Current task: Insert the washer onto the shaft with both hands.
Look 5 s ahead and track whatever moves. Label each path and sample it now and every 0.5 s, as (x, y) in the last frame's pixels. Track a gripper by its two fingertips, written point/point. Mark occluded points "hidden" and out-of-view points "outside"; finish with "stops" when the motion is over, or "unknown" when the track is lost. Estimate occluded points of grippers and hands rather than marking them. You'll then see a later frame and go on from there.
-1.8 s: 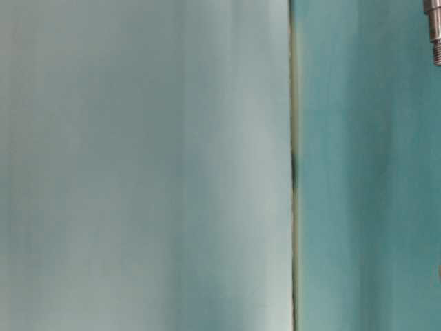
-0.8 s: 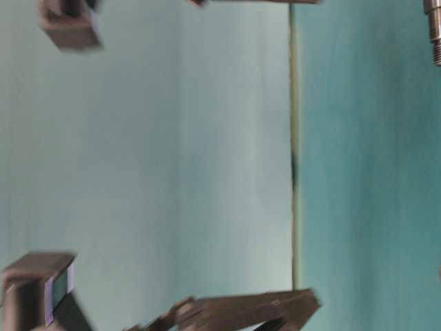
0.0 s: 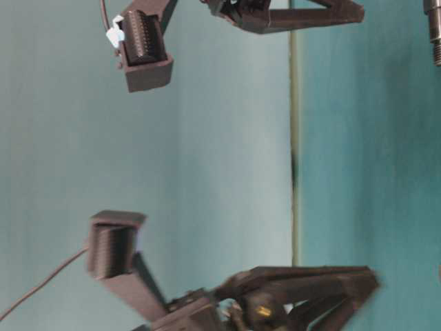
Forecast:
threaded steel shaft: (434, 12) (434, 12) (434, 12) (434, 12) (434, 12) (434, 12) (433, 12) (433, 12) (402, 29) (388, 25) (364, 27)
metal ring washer: (440, 273) (440, 273) hidden hidden hidden hidden hidden hidden (433, 274) (357, 237) (293, 203)
left gripper: (369, 270)/(379, 283) (401, 263)/(440, 279) (414, 262)/(440, 278) (428, 261)/(440, 277) (440, 259)/(440, 276) (440, 263)/(440, 271) (440, 264)/(440, 270) (440, 266)/(440, 272) (429, 266)/(440, 274) (354, 227)/(365, 234) (285, 189)/(295, 195)
right gripper: (363, 14)/(369, 0) (381, 14)/(393, 0) (399, 14)/(409, 0) (416, 14)/(425, 0) (434, 14)/(440, 0) (435, 12)/(440, 0) (437, 14)/(440, 6) (437, 14)/(440, 6) (413, 29)/(421, 24) (397, 26)/(406, 20) (370, 28)/(382, 23)

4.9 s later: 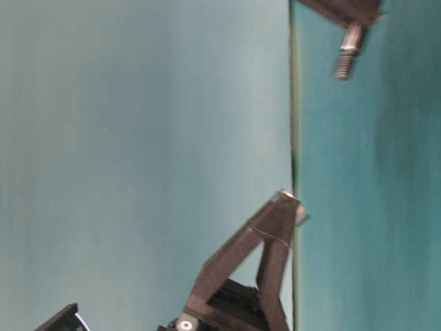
threaded steel shaft: (360, 21) (384, 61) (369, 72) (355, 82) (351, 91) (359, 94) (356, 88) (348, 84) stops
metal ring washer: (292, 208) (297, 178) (309, 156) (320, 133) (336, 119) (355, 115) (349, 106) (322, 90) (324, 93) (328, 95) (336, 94)
left gripper: (284, 194)/(295, 200) (288, 163)/(297, 166) (298, 141)/(307, 144) (308, 119)/(316, 121) (325, 102)/(333, 105) (348, 94)/(356, 97) (339, 80)/(348, 84) (310, 55)/(318, 58) (309, 58)/(318, 60) (309, 60)/(319, 63) (281, 110)/(291, 116)
right gripper: (367, 23)/(378, 17) (387, 59)/(402, 55) (373, 68)/(387, 67) (360, 78)/(373, 79) (353, 86)/(365, 86) (355, 89)/(369, 85) (355, 89)/(370, 87) (350, 97)/(369, 90) (348, 97)/(366, 91) (347, 97)/(363, 92) (351, 91)/(369, 91)

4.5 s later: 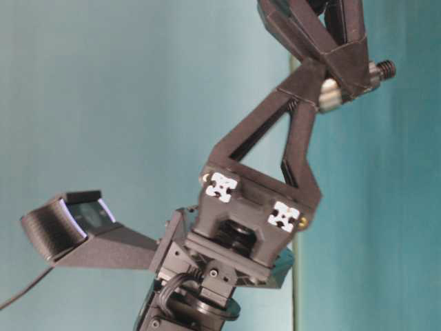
threaded steel shaft: (347, 86) (350, 86) (353, 87) (357, 90) (359, 90) (362, 90) (367, 88) stops
metal ring washer: (328, 94) (336, 94) (343, 95) (348, 98) (351, 98) (354, 98) (360, 97) stops
left gripper: (309, 60)/(319, 63) (280, 111)/(290, 117) (256, 176)/(265, 183) (246, 288)/(254, 294) (229, 325)/(236, 329) stops
right gripper: (347, 97)/(363, 92) (351, 91)/(369, 91) (355, 87)/(374, 90) (359, 90)/(378, 92) (362, 90)/(381, 92) (365, 89)/(385, 91) (370, 88)/(390, 89) stops

